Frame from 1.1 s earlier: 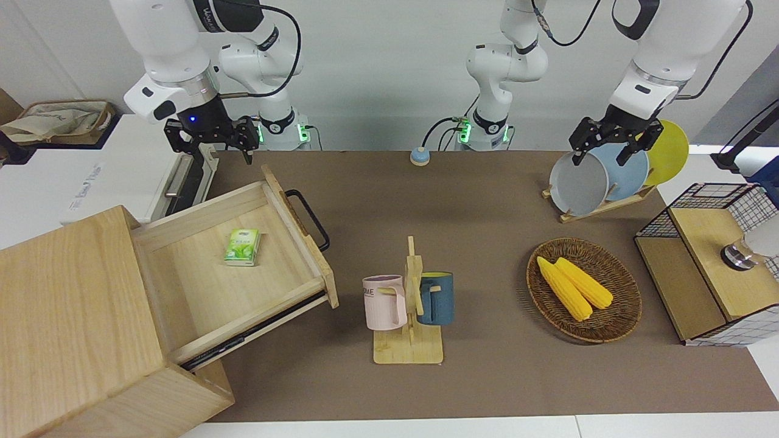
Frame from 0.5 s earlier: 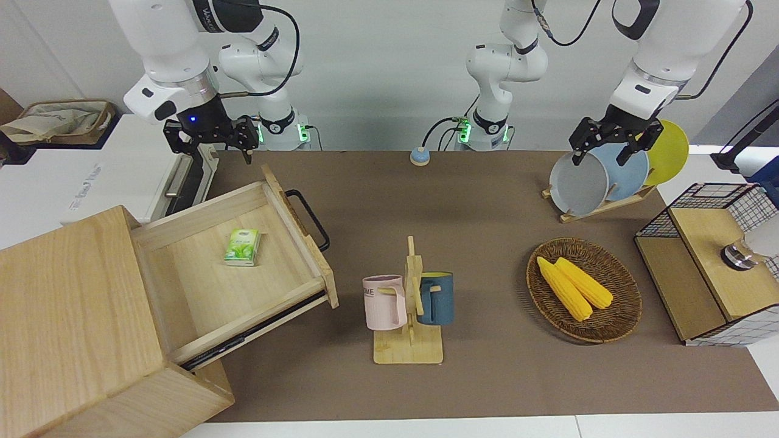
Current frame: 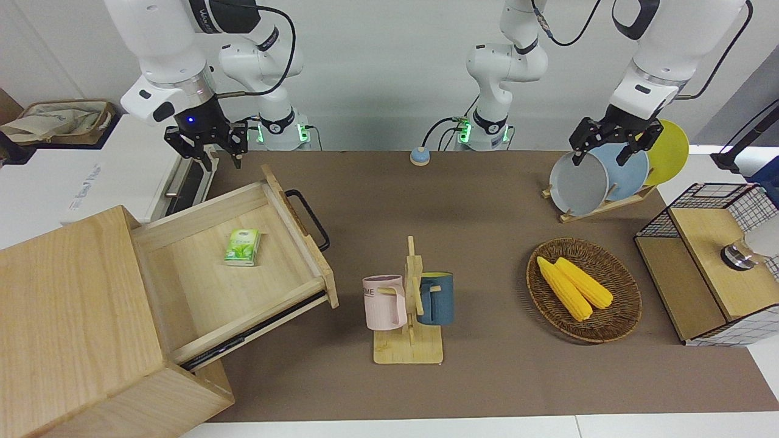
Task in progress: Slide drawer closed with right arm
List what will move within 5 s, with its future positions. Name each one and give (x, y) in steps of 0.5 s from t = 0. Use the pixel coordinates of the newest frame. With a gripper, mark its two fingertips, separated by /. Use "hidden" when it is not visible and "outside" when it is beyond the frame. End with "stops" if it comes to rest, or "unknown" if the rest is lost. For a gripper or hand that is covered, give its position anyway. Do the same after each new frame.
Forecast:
wooden drawer with black handle: (231, 265) (231, 265) (231, 265) (231, 265) (231, 265) (231, 265) (230, 266) (229, 266) (220, 270) (193, 282) (157, 299)
small green packet: (242, 247) (242, 247) (242, 247) (242, 247) (242, 247) (242, 247) (241, 247) (240, 248) (231, 251) (203, 263) (167, 280)
robot's right gripper: (211, 168)/(238, 165) (226, 165)/(226, 165) (231, 151)/(231, 151) (293, 131)/(294, 131) (364, 169)/(365, 169) (373, 197)/(374, 197) (353, 215)/(354, 215) (341, 227)/(341, 227) (323, 234)/(323, 234) (297, 244)/(297, 244) (261, 253)/(261, 253)

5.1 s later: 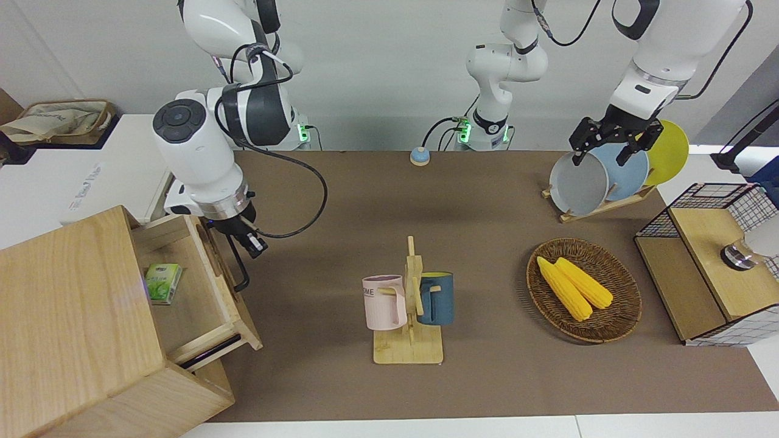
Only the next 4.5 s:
wooden drawer with black handle: (152, 302) (125, 313) (106, 323) stops
small green packet: (162, 282) (144, 290) hidden hidden hidden hidden hidden hidden hidden hidden
robot's right gripper: (255, 254)/(256, 254) (225, 257)/(225, 257) (205, 261)/(206, 261) (203, 261)/(203, 261) (203, 261)/(203, 261) (203, 261)/(203, 261) (221, 254)/(222, 254) (242, 223)/(243, 223) (231, 190)/(232, 190) (226, 176)/(228, 176)

